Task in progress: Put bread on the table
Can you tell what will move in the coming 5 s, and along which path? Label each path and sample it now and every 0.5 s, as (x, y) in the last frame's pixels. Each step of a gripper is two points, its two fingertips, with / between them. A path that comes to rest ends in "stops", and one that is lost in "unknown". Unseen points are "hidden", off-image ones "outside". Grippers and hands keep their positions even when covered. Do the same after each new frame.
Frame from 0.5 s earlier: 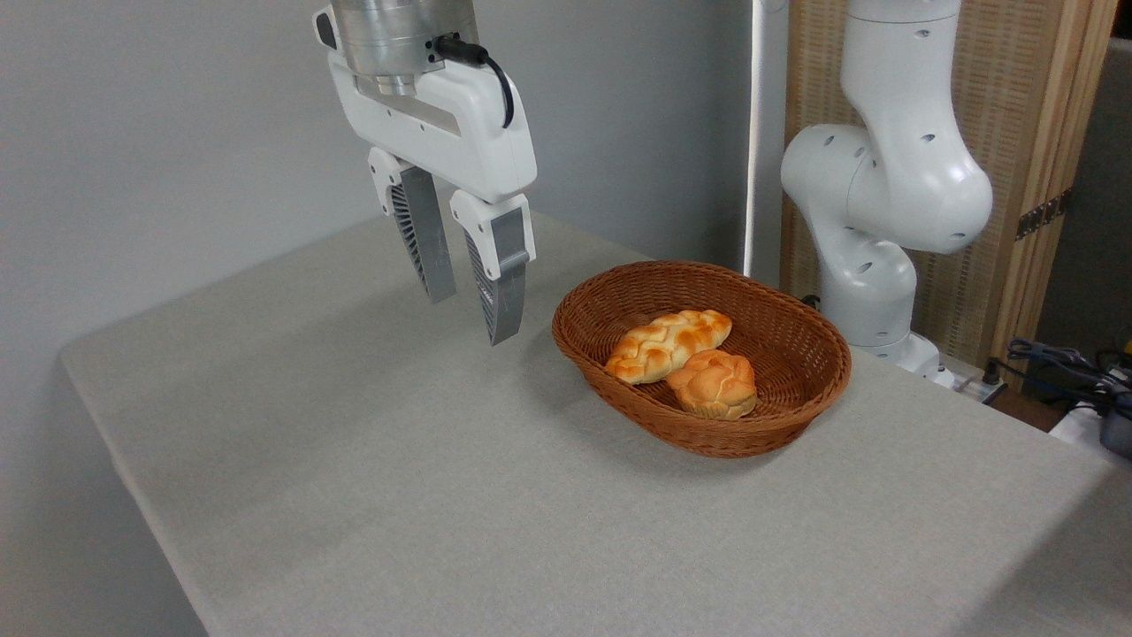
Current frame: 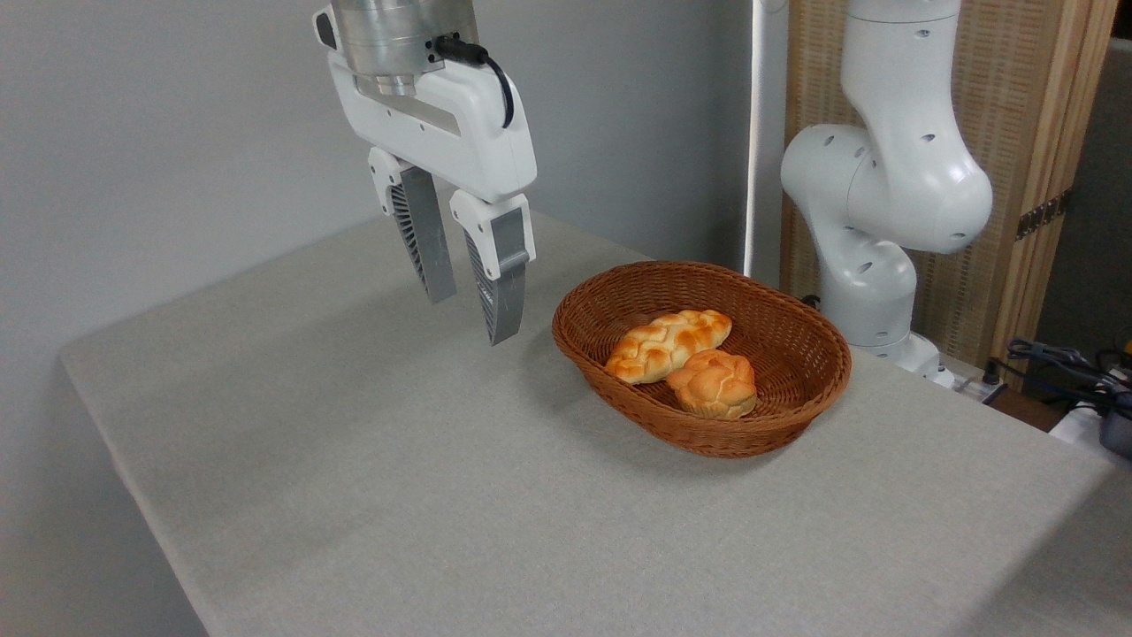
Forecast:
long braided bread: (667, 347) (667, 347) (667, 347) (667, 347) (667, 347) (667, 347) (669, 343) (672, 338) (663, 314) (550, 285) (436, 360)
robot gripper: (440, 301)/(501, 341) (499, 288)/(550, 330) (558, 276)/(599, 318) (598, 284)/(632, 325) (625, 307)/(654, 346) (653, 330)/(677, 366) (662, 330)/(684, 363) (667, 324)/(688, 354) (659, 303)/(678, 331) (551, 277)/(570, 306) (438, 349)/(454, 382)

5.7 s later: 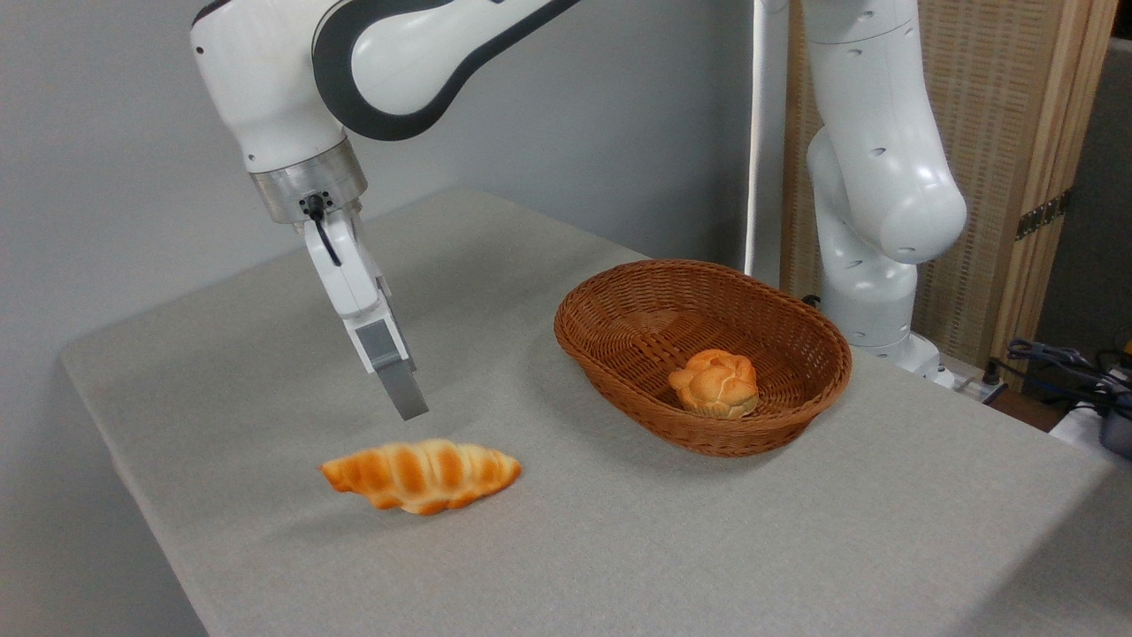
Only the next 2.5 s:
long braided bread: (421, 476) (426, 529) stops
robot gripper: (389, 366)/(414, 418) (366, 338)/(407, 380) (396, 306)/(456, 349) (416, 315)/(480, 357) (426, 314)/(493, 354) (437, 308)/(504, 347)

